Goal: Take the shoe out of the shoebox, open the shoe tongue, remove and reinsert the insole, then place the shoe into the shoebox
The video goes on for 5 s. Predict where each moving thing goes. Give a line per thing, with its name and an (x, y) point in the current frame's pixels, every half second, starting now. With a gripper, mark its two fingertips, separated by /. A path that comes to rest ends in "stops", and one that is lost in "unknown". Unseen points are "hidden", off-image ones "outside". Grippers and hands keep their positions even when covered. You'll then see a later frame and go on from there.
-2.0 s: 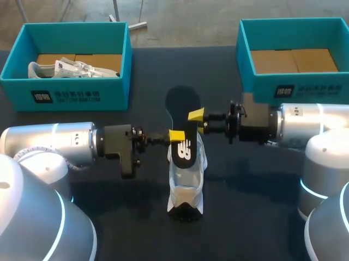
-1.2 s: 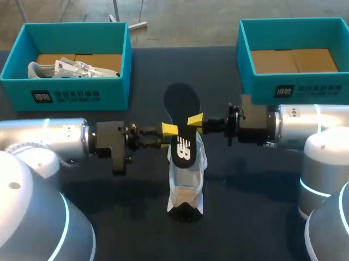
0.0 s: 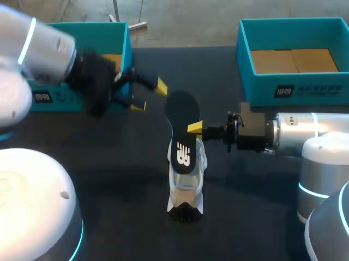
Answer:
robot's left gripper: (165, 91)/(145, 105) (191, 77)/(160, 90) (205, 74)/(170, 83) (205, 81)/(168, 83) (190, 82)/(155, 91) (173, 80)/(141, 92) (165, 81)/(140, 100) (151, 90)/(138, 114) (153, 94)/(157, 119) (151, 102)/(161, 125) (154, 105)/(157, 131)

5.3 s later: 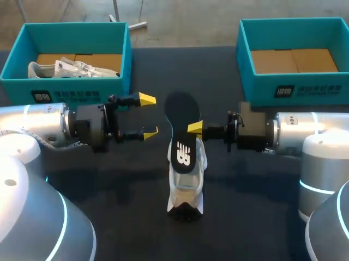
robot's left gripper: (155, 103)/(157, 129) (160, 103)/(161, 126) (167, 106)/(167, 123) (173, 110)/(172, 120) (180, 112)/(179, 117) (183, 112)/(182, 118) (184, 114)/(184, 116) (185, 114)/(184, 118) (183, 117)/(183, 120) (184, 118)/(184, 120) (182, 124)/(181, 126)
robot's right gripper: (188, 130)/(188, 130) (188, 130)/(188, 130) (188, 130)/(188, 130) (188, 130)/(188, 130) (188, 130)/(188, 130) (188, 130)/(188, 130) (188, 130)/(188, 130) (188, 130)/(188, 130) (188, 130)/(188, 130) (188, 130)/(188, 131) (195, 125)/(199, 138)

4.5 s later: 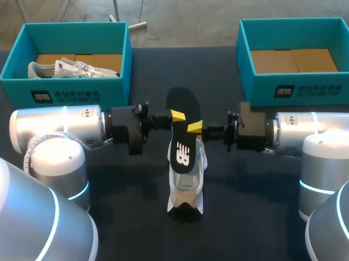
black insole: (183, 129) (181, 136) (173, 149) (175, 166) (174, 182) (173, 189) (172, 191) (171, 196) (172, 200) (173, 200) (172, 197)
robot's left gripper: (184, 118)/(184, 120) (182, 124)/(181, 126) (175, 136)/(174, 138) (181, 152)/(180, 154) (178, 171)/(177, 173) (178, 177)/(177, 178) (177, 176)/(176, 178) (179, 188)/(179, 190) (178, 189)/(177, 191) (182, 191)/(182, 193) (180, 187)/(180, 190)
robot's right gripper: (188, 130)/(188, 131) (195, 125)/(199, 138) (215, 127)/(221, 141) (218, 134)/(227, 144) (239, 149)/(249, 149) (242, 154)/(250, 146) (241, 170)/(248, 154) (242, 182)/(246, 158) (232, 189)/(237, 163) (227, 195)/(227, 167) (222, 198)/(222, 170)

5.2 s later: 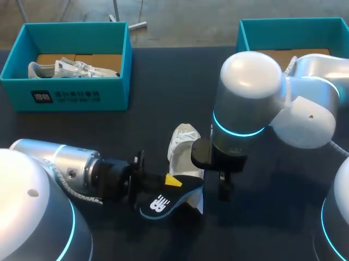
black insole: (171, 195) (181, 191) (182, 188) (182, 188) (178, 189) (174, 190) (171, 192) (172, 190) (175, 187) (176, 185) (178, 183)
robot's left gripper: (180, 187)/(180, 189) (190, 184)/(190, 186) (193, 179)/(193, 181) (192, 179)/(191, 181) (186, 183)/(185, 185) (181, 182)/(181, 184) (178, 185)/(178, 187) (179, 185)/(179, 187) (181, 182)/(181, 184) (181, 180)/(181, 182) (182, 179)/(181, 181)

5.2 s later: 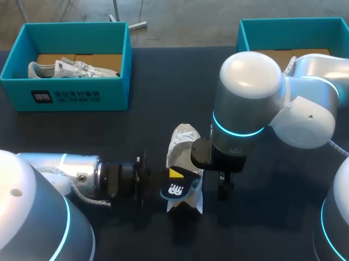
black insole: (179, 183) (182, 180) (184, 177) (187, 174) (188, 178) (189, 178) (188, 174) (187, 171) stops
robot's left gripper: (183, 178)/(182, 180) (183, 176)/(183, 178) (185, 173)/(185, 175) (187, 173)/(187, 176) (188, 172)/(187, 181) (191, 174)/(190, 182) (194, 177)/(193, 179) (190, 175)/(189, 177) (191, 173)/(191, 175) (193, 173)/(192, 179) (191, 177)/(190, 183)

